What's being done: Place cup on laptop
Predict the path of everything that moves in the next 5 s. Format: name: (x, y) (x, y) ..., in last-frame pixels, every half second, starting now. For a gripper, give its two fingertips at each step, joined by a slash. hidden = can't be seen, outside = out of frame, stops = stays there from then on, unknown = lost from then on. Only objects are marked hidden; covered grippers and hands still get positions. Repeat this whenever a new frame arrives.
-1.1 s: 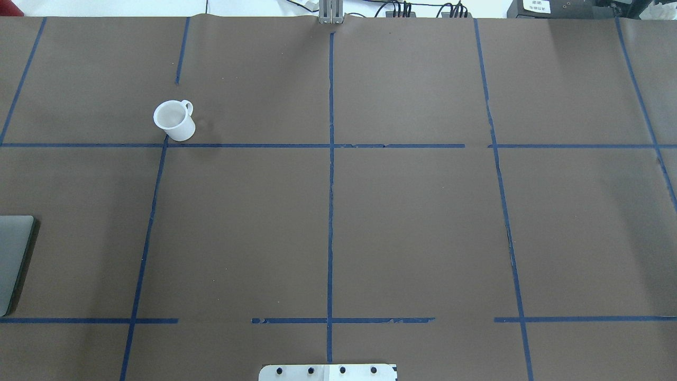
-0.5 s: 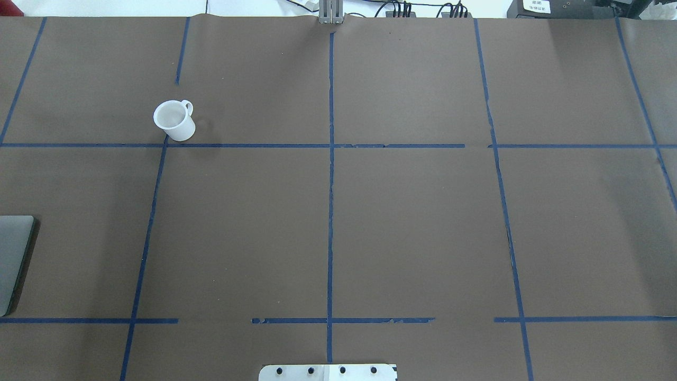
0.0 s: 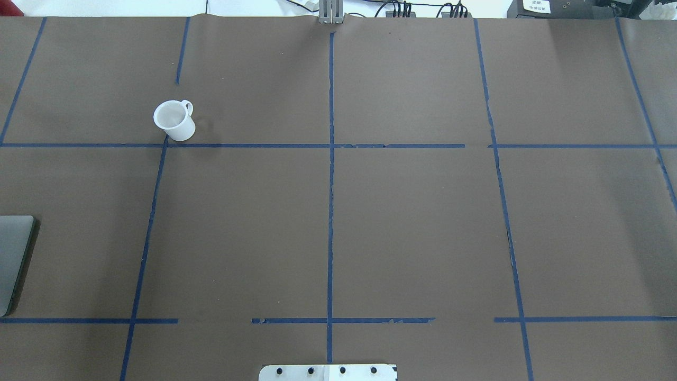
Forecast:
white cup with handle: (175, 121) (175, 121) (175, 121) (175, 121) (175, 121) (173, 119) (169, 114) (112, 92) hidden hidden hidden
robot's left gripper: outside outside (67, 82)/(96, 98) (151, 75)/(182, 89) (172, 91)/(202, 101) (179, 107)/(204, 116) (181, 106)/(186, 107) (127, 77)/(134, 78) (34, 118)/(41, 119) outside outside

